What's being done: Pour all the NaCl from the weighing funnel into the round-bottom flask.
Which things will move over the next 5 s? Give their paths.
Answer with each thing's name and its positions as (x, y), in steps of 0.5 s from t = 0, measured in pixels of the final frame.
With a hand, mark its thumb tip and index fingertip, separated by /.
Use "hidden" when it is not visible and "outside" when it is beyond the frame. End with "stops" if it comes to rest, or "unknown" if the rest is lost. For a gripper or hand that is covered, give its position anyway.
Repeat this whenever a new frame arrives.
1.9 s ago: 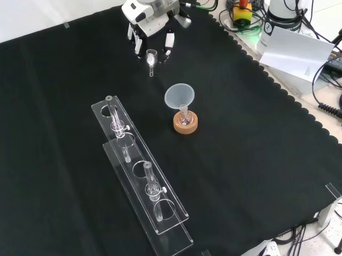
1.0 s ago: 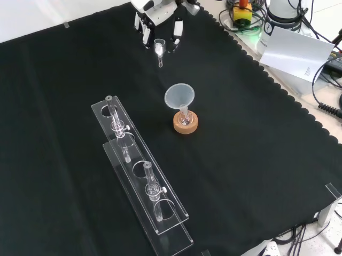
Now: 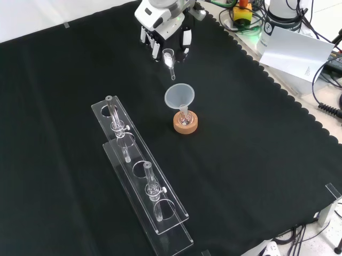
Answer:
glass weighing funnel: (169, 61) (170, 64) (171, 66) (172, 68) stops
white NaCl powder: (168, 60) (169, 63) (170, 65) (170, 67) (171, 68) (171, 68) (171, 68) (171, 69) (173, 76) (179, 97) (186, 120)
five-fingered robot hand: (180, 60)/(158, 60) (181, 63)/(158, 64) (181, 65)/(159, 66) (182, 66)/(160, 69) (183, 67)/(161, 70) (182, 67)/(160, 71) stops

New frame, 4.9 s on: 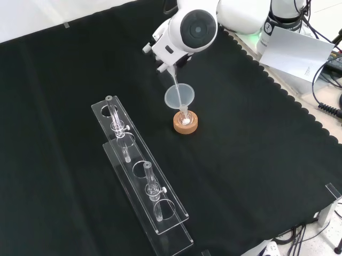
glass weighing funnel: (173, 70) (173, 70) (174, 71) (174, 72) (175, 73) (176, 73) (176, 73) (178, 75) stops
five-fingered robot hand: (182, 65)/(159, 72) (182, 65)/(159, 73) (182, 65)/(160, 75) (183, 65)/(161, 76) (183, 66)/(162, 78) (184, 65)/(163, 78) (184, 64)/(163, 78) (185, 65)/(166, 80) stops

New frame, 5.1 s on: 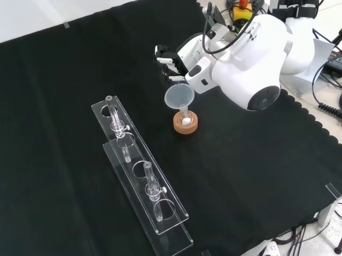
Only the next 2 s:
glass weighing funnel: (180, 75) (178, 74) (175, 69) (172, 65) (169, 63)
five-fingered robot hand: (186, 65)/(168, 81) (185, 64)/(166, 78) (183, 61)/(163, 73) (181, 58)/(159, 67) (178, 55)/(156, 62)

